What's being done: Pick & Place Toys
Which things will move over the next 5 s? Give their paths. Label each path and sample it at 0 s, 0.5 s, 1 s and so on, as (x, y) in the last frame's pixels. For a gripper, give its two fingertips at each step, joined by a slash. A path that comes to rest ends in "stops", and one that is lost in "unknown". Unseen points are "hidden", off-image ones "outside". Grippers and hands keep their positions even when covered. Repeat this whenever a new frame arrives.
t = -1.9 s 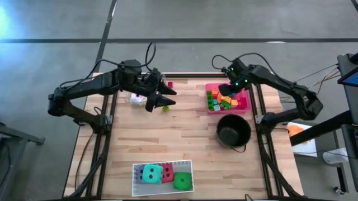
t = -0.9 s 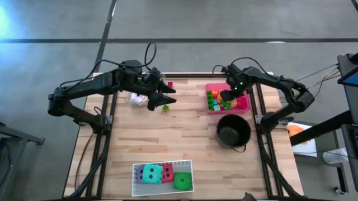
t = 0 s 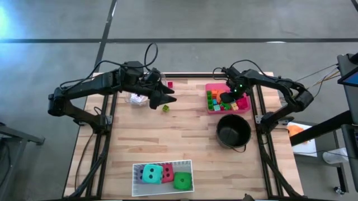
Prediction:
robot's left gripper: (174, 92)/(176, 100) (174, 92)/(176, 100) (174, 93)/(176, 100) (172, 96)/(177, 106) (166, 106)/(175, 113) (161, 107)/(171, 111) (160, 106)/(171, 110) (161, 105)/(170, 109) (162, 108)/(171, 113) stops
robot's right gripper: (228, 102)/(231, 101) (226, 103)/(233, 101) (226, 102)/(234, 99) (229, 99)/(238, 96) (226, 102)/(234, 100) (222, 104)/(230, 102) stops

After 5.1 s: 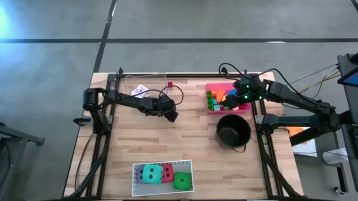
lime green toy block: hidden hidden hidden hidden hidden (187, 92) (187, 93) (187, 93) (186, 93) (187, 92) (197, 86)
robot's left gripper: (164, 108)/(169, 111) (166, 111)/(170, 113) (167, 112)/(170, 115) (170, 111)/(174, 113) (181, 106)/(183, 108) (187, 95)/(187, 95) (187, 95)/(187, 95) (187, 98)/(186, 98) (187, 97)/(185, 97) (187, 97)/(185, 97) (183, 96)/(179, 98)
robot's right gripper: (220, 104)/(227, 102) (220, 105)/(227, 103) (220, 105)/(227, 103) (218, 105)/(222, 101) (211, 110)/(210, 99) (202, 104)/(208, 89) (187, 102)/(193, 87) (181, 100)/(187, 85) (182, 97)/(186, 88) (183, 96)/(185, 90) (191, 92)/(194, 86)

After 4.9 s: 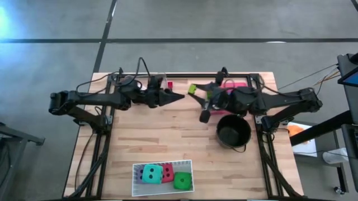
lime green toy block: (192, 89) (216, 77) hidden hidden hidden hidden hidden hidden hidden hidden (220, 103)
robot's left gripper: (185, 98)/(182, 99) (167, 95)/(163, 100) (158, 95)/(155, 98) (152, 97)/(149, 101) (151, 105)/(151, 106) (151, 106)/(151, 106) (152, 104)/(152, 104) (152, 104)/(152, 104) (152, 104)/(152, 104) (166, 93)/(166, 94) (175, 87)/(175, 88)
robot's right gripper: (188, 93)/(190, 87) (211, 82)/(214, 78) (221, 86)/(224, 85) (221, 100)/(224, 98) (220, 102)/(223, 100) (219, 104)/(222, 102) (219, 104)/(222, 102) (218, 105)/(223, 102) (216, 105)/(224, 101) (215, 101)/(224, 96) (220, 96)/(229, 92)

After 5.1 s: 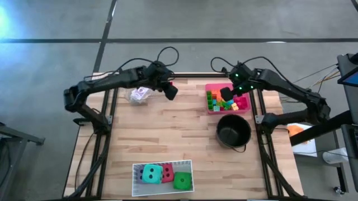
clear plastic container: (146, 88) (146, 88) (146, 88) (146, 88) (145, 88) (142, 86) (139, 85) stops
pack of playing cards: (140, 93) (140, 93) (140, 93) (140, 93) (139, 93) (135, 92) (132, 89) stops
robot's left gripper: (175, 88)/(175, 88) (171, 89)/(171, 89) (165, 91)/(165, 91) (163, 87)/(163, 87) (169, 92)/(169, 92) (165, 92)/(165, 92) (160, 93)/(160, 93) (161, 92)/(161, 93) (151, 101)/(151, 101) (144, 104)/(144, 104) (147, 102)/(147, 103)
robot's right gripper: (221, 97)/(230, 93) (220, 103)/(229, 99) (217, 102)/(226, 98) (217, 102)/(226, 98) (217, 102)/(225, 98) (217, 102)/(225, 98) (213, 100)/(220, 96) (202, 97)/(209, 93) (176, 85)/(182, 80) (163, 82)/(171, 80) (168, 82)/(176, 79)

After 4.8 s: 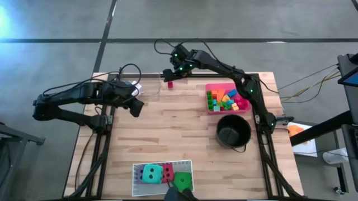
robot's left gripper: (144, 104)/(144, 104) (157, 92)/(158, 94) (166, 80)/(171, 86) (166, 78)/(172, 83) (166, 81)/(173, 85) (166, 79)/(174, 82) (164, 84)/(171, 88) (158, 108)/(162, 117) (140, 144)/(142, 155) (135, 160)/(138, 170) (135, 164)/(137, 168)
robot's right gripper: (164, 82)/(172, 80) (178, 79)/(185, 75) (201, 83)/(208, 79) (210, 85)/(217, 84) (206, 88)/(212, 86) (205, 89)/(212, 87) (205, 89)/(212, 87) (206, 91)/(211, 86) (206, 94)/(211, 88) stops

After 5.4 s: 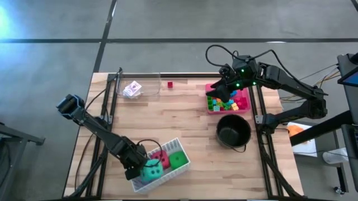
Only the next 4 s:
white plastic basket: (158, 166) (152, 167) (139, 169) (137, 170) (136, 171) stops
teal foam die: (151, 170) (146, 173) (133, 176) (131, 177) (129, 178) stops
red foam die: (160, 160) (155, 162) (143, 164) (141, 164) (140, 165) stops
green foam die: (178, 160) (173, 164) (161, 166) (159, 167) (157, 168) stops
robot's left gripper: (130, 165)/(131, 165) (125, 163)/(125, 163) (112, 162)/(113, 163) (108, 164)/(108, 165) (107, 160)/(108, 165) (119, 152)/(121, 155) (152, 113)/(152, 113) (168, 93)/(168, 93) (175, 88)/(175, 88)

